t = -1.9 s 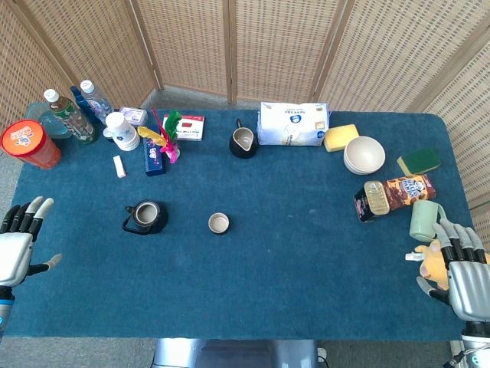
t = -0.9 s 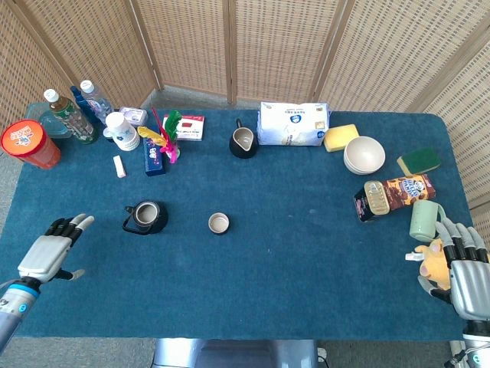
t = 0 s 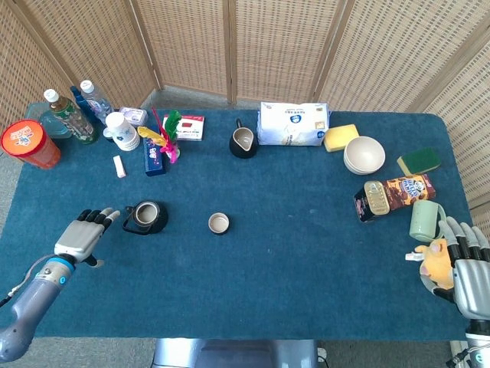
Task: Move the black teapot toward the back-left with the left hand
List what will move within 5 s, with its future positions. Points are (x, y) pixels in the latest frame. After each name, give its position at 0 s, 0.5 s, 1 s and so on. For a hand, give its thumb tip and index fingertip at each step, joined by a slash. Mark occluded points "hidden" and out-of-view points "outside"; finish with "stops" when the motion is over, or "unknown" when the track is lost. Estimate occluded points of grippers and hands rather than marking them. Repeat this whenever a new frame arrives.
black teapot: (148, 217) (148, 217) (154, 214) (160, 211) (162, 210) (162, 210) (162, 210) (161, 210) (160, 209) (157, 209) (146, 204)
left robot hand: (103, 262)/(119, 212) (115, 261)/(132, 210) (125, 248)/(136, 196) (135, 236)/(141, 183) (141, 228)/(154, 176) (143, 231)/(161, 178) (162, 225)/(180, 171) (180, 214)/(196, 161) (181, 213)/(194, 162) (158, 221)/(171, 169) (132, 211)/(139, 159)

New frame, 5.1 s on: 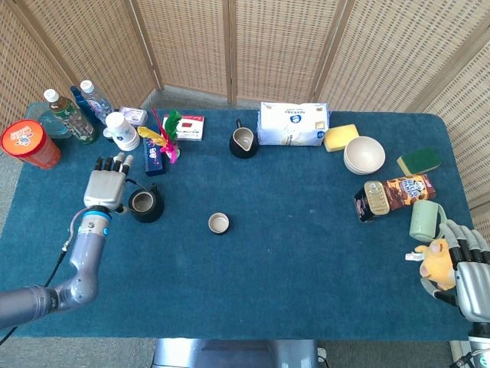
black teapot: (144, 203) (142, 203) (142, 203) (142, 203) (142, 203) (141, 202) (135, 194) (130, 189) stops
left robot hand: (126, 209)/(132, 156) (106, 199)/(106, 144) (111, 215)/(115, 161) (141, 222)/(155, 170) (152, 216)/(165, 165) (151, 215)/(160, 164) (132, 207)/(137, 156) (116, 199)/(115, 147) (111, 193)/(110, 140) (121, 186)/(120, 134) (124, 185)/(129, 143)
right robot hand: (422, 279)/(440, 224) (421, 279)/(439, 225) (419, 280)/(437, 225) (420, 280)/(438, 225) (420, 280)/(438, 225) (419, 280)/(437, 225) (418, 281)/(436, 226) (417, 282)/(434, 227) (414, 282)/(430, 228) stops

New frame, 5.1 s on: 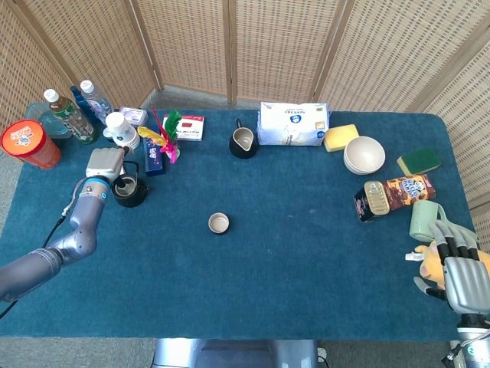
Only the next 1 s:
left robot hand: (125, 185)/(130, 146) (125, 185)/(130, 152) (127, 185)/(132, 157)

